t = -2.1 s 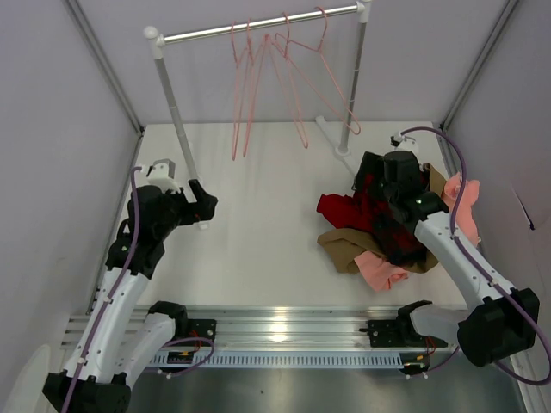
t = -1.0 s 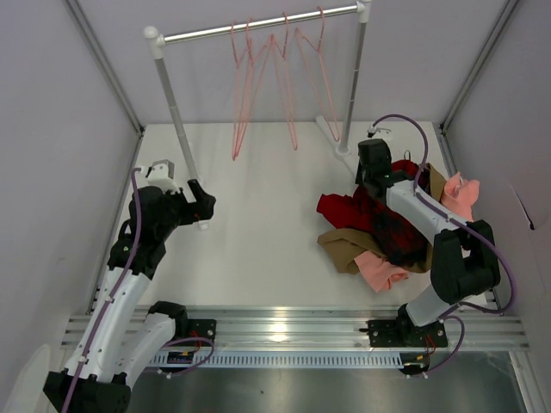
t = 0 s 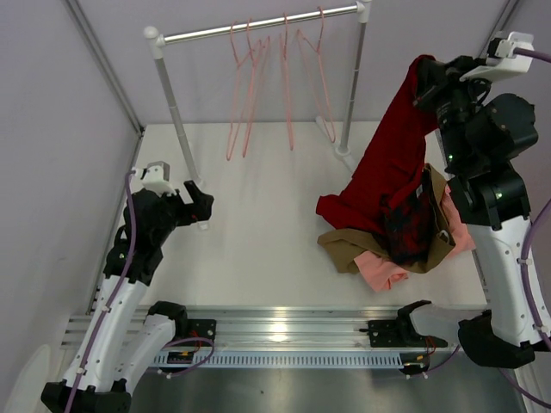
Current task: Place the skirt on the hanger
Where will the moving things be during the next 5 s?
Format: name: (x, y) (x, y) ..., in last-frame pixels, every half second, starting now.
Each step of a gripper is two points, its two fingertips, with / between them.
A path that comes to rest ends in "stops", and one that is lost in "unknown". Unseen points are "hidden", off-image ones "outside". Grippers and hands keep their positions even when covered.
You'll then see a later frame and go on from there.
red skirt: (387, 160) (371, 157) (336, 199) (319, 236) (301, 243) stops
robot's left gripper: (183, 202)/(212, 198) (182, 203)/(211, 199) (184, 204)/(213, 200) (183, 204)/(211, 199) (177, 209)/(206, 202) (206, 212)/(234, 211) (252, 230)/(279, 237) (310, 216)/(337, 231) (328, 218)/(354, 237) (326, 218)/(353, 233) (334, 227)/(347, 233)
robot's right gripper: (424, 60)/(424, 60) (406, 5)/(406, 5) (330, 151)/(330, 151) (260, 230)/(260, 230) (251, 251)/(271, 232) (351, 191)/(377, 200) (356, 211)/(371, 221) (360, 201)/(360, 201) (345, 190)/(345, 190) (345, 182)/(345, 182) (346, 184)/(346, 184)

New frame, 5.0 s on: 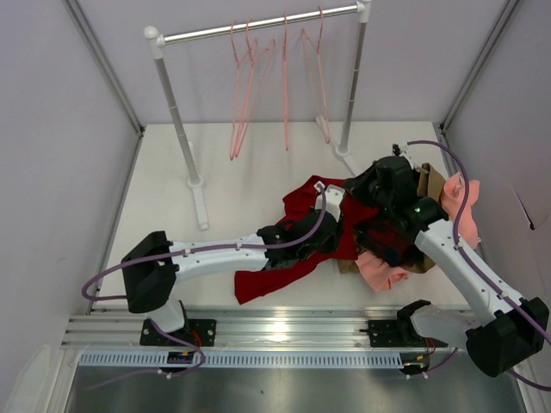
red skirt: (301, 241) (296, 239) (280, 243) (264, 248) (251, 248) (244, 246) (242, 245) (240, 243) (242, 247) (249, 259) (248, 260)
robot's left gripper: (335, 228)/(343, 232) (317, 220)/(317, 220) (269, 226)/(269, 226) (256, 242)/(256, 242) (244, 239)/(244, 239) (237, 234)/(237, 234) (236, 232)/(236, 232) (231, 231)/(231, 231) (226, 208)/(226, 208) (233, 239)/(239, 240) (236, 209)/(257, 220)
robot's right gripper: (346, 184)/(346, 184) (341, 187)/(342, 187) (298, 201)/(298, 201) (292, 208)/(314, 209) (309, 231)/(332, 222) (293, 252)/(311, 238) (291, 249)/(304, 238) (301, 226)/(301, 226) (319, 189)/(319, 189) (316, 230)/(316, 230) (317, 221)/(317, 221)

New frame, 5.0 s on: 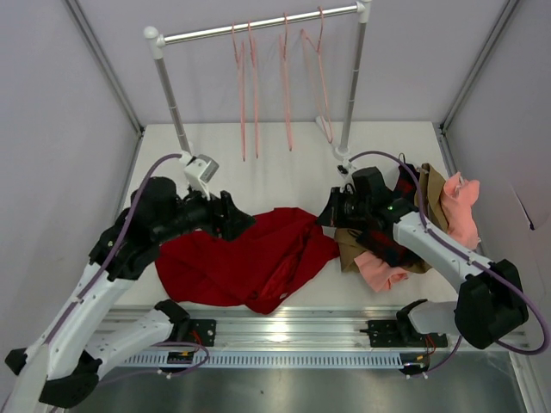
robot's left gripper: (236, 209)/(257, 220) (295, 256)/(307, 265) (308, 269)/(316, 273) (310, 276)/(318, 279) (313, 266)/(323, 270) (319, 272)/(326, 277) (319, 272)/(319, 272) (313, 264)/(313, 264) (308, 258)/(308, 258) (297, 256)/(297, 256) (294, 256)/(294, 256)
robot's right gripper: (317, 221)/(317, 221) (328, 227)/(328, 227) (335, 245)/(335, 245) (337, 243)/(337, 243) (337, 245)/(337, 245) (337, 245)/(337, 245) (336, 246)/(336, 246) (333, 247)/(333, 247) (309, 258)/(326, 248) (300, 279)/(323, 265) (289, 268)/(317, 253)

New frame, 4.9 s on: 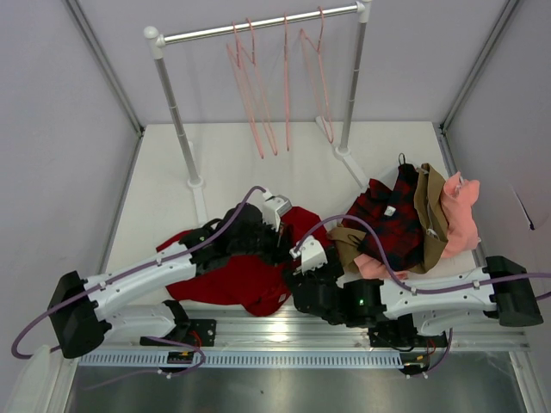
robot's left gripper: (295, 256)/(295, 256) (293, 254)/(293, 254) (293, 254)/(293, 254) (293, 266)/(293, 267) (309, 299)/(320, 310) (318, 292)/(330, 300) (324, 292)/(330, 296) (323, 291)/(329, 295) (323, 293)/(326, 294) (321, 287)/(321, 287) (314, 274)/(314, 274)
robot's right gripper: (291, 271)/(318, 256) (283, 262)/(310, 245) (300, 254)/(325, 238) (318, 246)/(346, 237) (340, 253)/(369, 255) (341, 254)/(370, 257) (343, 253)/(371, 256) (342, 253)/(371, 256) (342, 252)/(371, 254) (337, 251)/(366, 252) (316, 266)/(342, 254)

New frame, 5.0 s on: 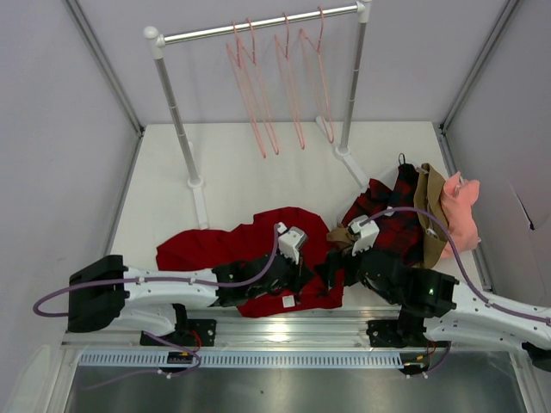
robot's left gripper: (315, 274)/(315, 274) (316, 299)/(320, 303) (315, 288)/(326, 297) (320, 284)/(329, 292) (321, 287)/(326, 292) (320, 288)/(323, 290) (322, 289)/(322, 289) (308, 268)/(308, 268) (283, 252)/(283, 252) (281, 256)/(281, 256) (280, 269)/(281, 269)
robot's right gripper: (316, 266)/(342, 254) (342, 254)/(371, 253) (346, 254)/(374, 254) (341, 255)/(371, 255) (342, 255)/(371, 255) (342, 255)/(371, 255) (342, 255)/(371, 255) (330, 258)/(358, 255) (307, 267)/(332, 253) (308, 253)/(333, 240) (316, 307)/(341, 293)

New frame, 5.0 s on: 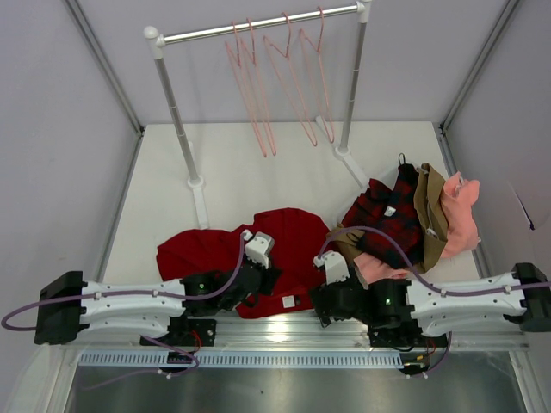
red skirt: (258, 264) (258, 264) (258, 263) (258, 262) (255, 256) (252, 250) (251, 246) (251, 248) (251, 252) (248, 257) (246, 258)
robot's left gripper: (279, 269)/(281, 270) (276, 276)/(278, 277) (274, 277)/(277, 278) (273, 276)/(280, 280) (271, 259)/(288, 274) (284, 247)/(303, 258) (292, 236)/(308, 240) (301, 233)/(301, 233) (258, 223)/(258, 223) (285, 251)/(285, 251) (306, 264)/(306, 264)
robot's right gripper: (317, 309)/(341, 294) (315, 305)/(341, 297) (320, 298)/(344, 291) (331, 288)/(331, 288) (310, 244)/(310, 244) (299, 211)/(299, 211) (294, 197)/(294, 197) (297, 194)/(297, 194) (277, 196)/(277, 196) (308, 217)/(309, 218) (322, 215)/(339, 223)

